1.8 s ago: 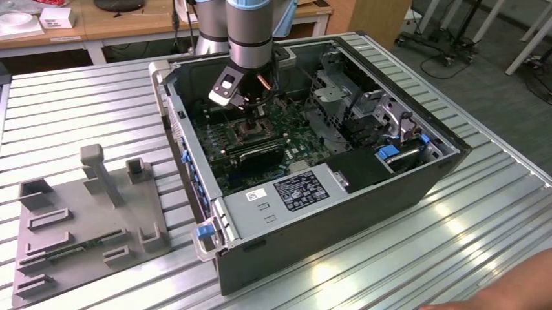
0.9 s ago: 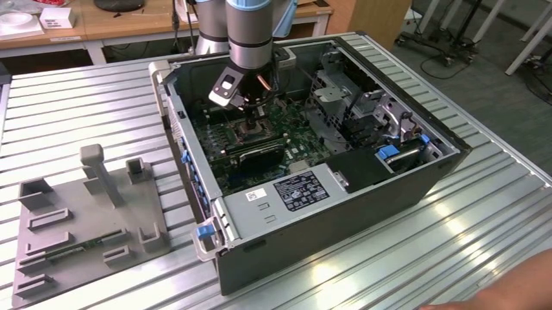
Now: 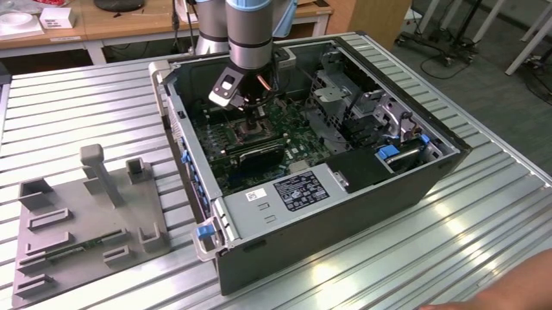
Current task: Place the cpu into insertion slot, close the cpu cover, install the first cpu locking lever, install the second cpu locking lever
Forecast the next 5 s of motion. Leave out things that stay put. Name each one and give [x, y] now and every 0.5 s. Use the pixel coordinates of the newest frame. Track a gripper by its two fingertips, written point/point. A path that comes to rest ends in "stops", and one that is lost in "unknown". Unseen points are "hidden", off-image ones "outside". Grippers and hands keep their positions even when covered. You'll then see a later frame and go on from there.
gripper: [254, 129]/[253, 129] [254, 130]/[253, 130] [254, 130]/[253, 130] [254, 130]/[253, 130] [253, 130]/[253, 130] [253, 130]/[253, 130] [254, 130]/[253, 130] [254, 127]/[254, 127] [254, 123]/[254, 123] [254, 118]/[254, 118] [254, 116]/[254, 116]

